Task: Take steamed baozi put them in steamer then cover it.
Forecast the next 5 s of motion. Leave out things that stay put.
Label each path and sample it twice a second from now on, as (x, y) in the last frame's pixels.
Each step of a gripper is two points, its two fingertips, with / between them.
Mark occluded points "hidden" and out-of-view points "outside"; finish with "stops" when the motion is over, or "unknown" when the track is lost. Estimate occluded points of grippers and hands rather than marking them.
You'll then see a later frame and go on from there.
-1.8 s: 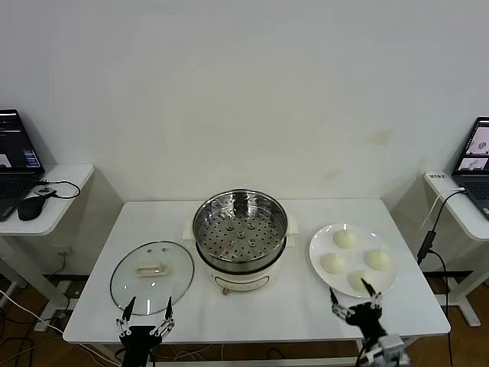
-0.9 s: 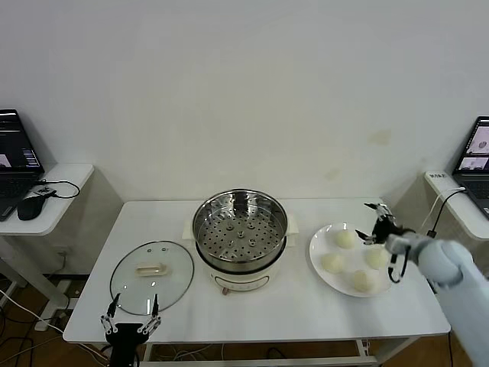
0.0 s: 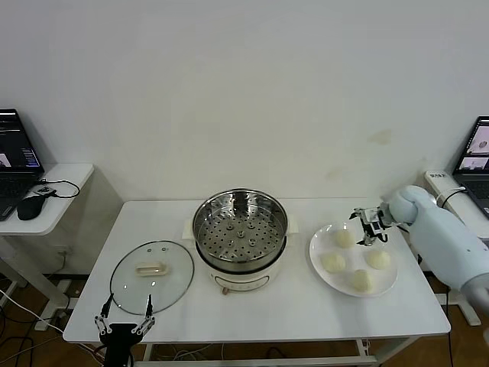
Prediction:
white baozi: (345, 239) (345, 239) (345, 235) (343, 223) (325, 187) (272, 180) (240, 199) (235, 210) stops
robot's left gripper: (114, 292)/(152, 293) (113, 291)/(150, 293) (112, 290)/(149, 291) (112, 290)/(149, 291) (114, 289)/(151, 290) (105, 285)/(143, 285) (102, 284)/(140, 283) (104, 283)/(142, 283) (105, 281)/(143, 281) (106, 274)/(144, 274) (103, 274)/(141, 275)
robot's right gripper: (352, 220)/(358, 243) (347, 225)/(352, 245) (348, 228)/(352, 243) (348, 203)/(353, 220) (307, 164)/(313, 183) (248, 174)/(261, 191) (229, 198)/(246, 209) (230, 203)/(250, 213) (238, 185)/(260, 202) (305, 175)/(319, 202) (346, 213)/(356, 240)

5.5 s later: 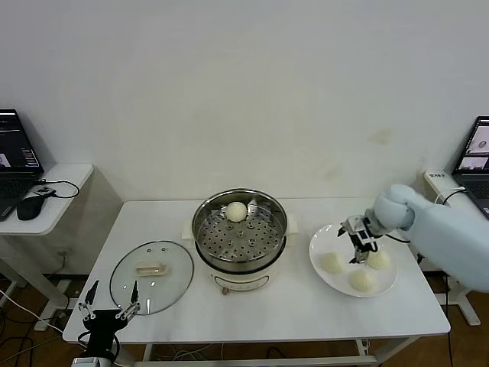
white baozi: (333, 262) (333, 262) (333, 262) (332, 255) (329, 225) (290, 205) (238, 205) (216, 222) (216, 229) stops
robot's right gripper: (339, 239)/(348, 265) (335, 246)/(343, 271) (335, 251)/(341, 271) (338, 249)/(342, 265) (335, 211)/(339, 229) (280, 184)/(284, 203) (231, 198)/(233, 217) (219, 216)/(220, 234) (222, 211)/(223, 237) (265, 194)/(272, 221) (341, 211)/(350, 239)

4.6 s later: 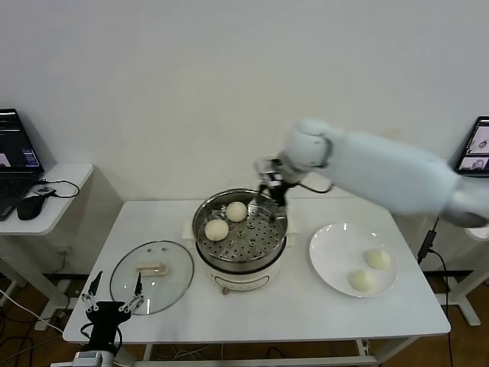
white baozi: (362, 281) (362, 281) (362, 281) (362, 281) (362, 281) (362, 277) (348, 247) (297, 208) (252, 221) (236, 237) (235, 242)
robot's right gripper: (281, 194)/(290, 221) (349, 219)/(359, 247) (369, 255)/(378, 282) (366, 266)/(374, 292) (363, 269)/(369, 290) (365, 268)/(369, 284) (349, 227)/(352, 243) (291, 191)/(296, 208) (244, 217)/(254, 231) (230, 234)/(245, 244) (229, 239)/(250, 251)

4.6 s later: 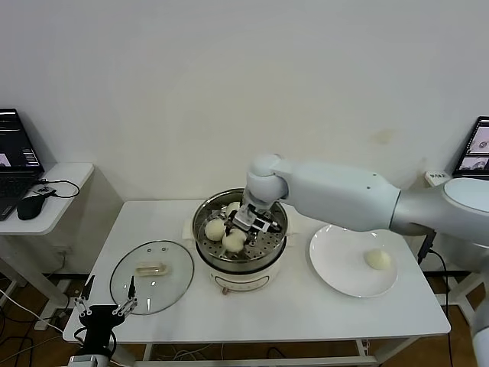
white baozi: (377, 258) (377, 258) (377, 258) (377, 258) (377, 258) (377, 258) (377, 254) (377, 246) (358, 225) (309, 194) (264, 204)
robot's right gripper: (230, 237)/(246, 247) (228, 236)/(252, 249) (257, 201)/(278, 223) (339, 199)/(350, 225) (372, 222)/(380, 248) (380, 239)/(387, 264) (382, 248)/(386, 268) (383, 248)/(387, 263) (365, 211)/(368, 228) (305, 179)/(307, 198) (264, 198)/(265, 217)

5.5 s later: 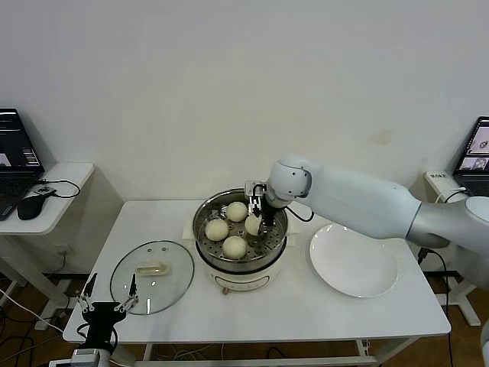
glass lid with cream handle: (152, 278) (152, 278) (152, 278) (152, 278) (152, 278) (152, 278) (152, 278) (152, 278) (152, 278) (150, 276) (136, 267)
robot's left gripper: (97, 271)/(135, 272) (97, 270)/(136, 271) (100, 268)/(138, 270) (102, 272)/(139, 274) (102, 266)/(134, 277) (133, 269)/(145, 288) (141, 261)/(146, 280) (146, 248)/(150, 267) (148, 243)/(152, 262) (150, 248)/(152, 256) (138, 244)/(139, 246)
robot's right gripper: (262, 216)/(262, 233) (266, 210)/(266, 234) (268, 193)/(264, 221) (284, 178)/(266, 202) (352, 198)/(322, 209) (414, 229)/(380, 231) (432, 245)/(397, 246) (438, 256)/(402, 256) (438, 262)/(401, 262) (432, 264)/(397, 265) (426, 263)/(391, 265)

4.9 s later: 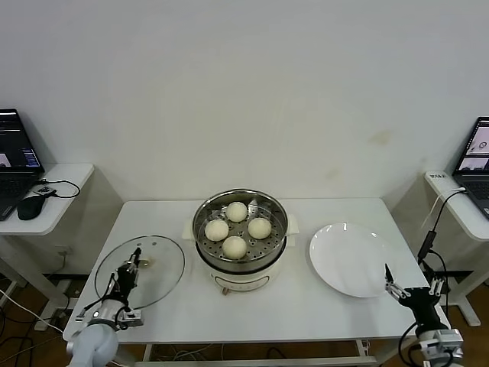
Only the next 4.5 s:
glass lid with cream handle: (140, 272) (121, 248) (144, 230) (176, 216) (203, 216) (231, 218) (241, 223) stops
robot's left gripper: (142, 247)/(143, 249) (119, 223)/(120, 225) (132, 199)/(133, 200) (173, 185)/(173, 187) (203, 182)/(203, 184) (231, 187)/(231, 189) (243, 193)/(243, 195) (245, 195)/(245, 197) (244, 196)/(244, 198) (246, 192)/(246, 202)
robot's right gripper: (427, 263)/(392, 264) (420, 265)/(385, 267) (409, 269)/(375, 272) (395, 276)/(362, 279) (392, 276)/(359, 280) (389, 276)/(358, 280) (386, 276)/(355, 281) (386, 279)/(355, 284) (382, 280)/(352, 285) (381, 281)/(351, 286)

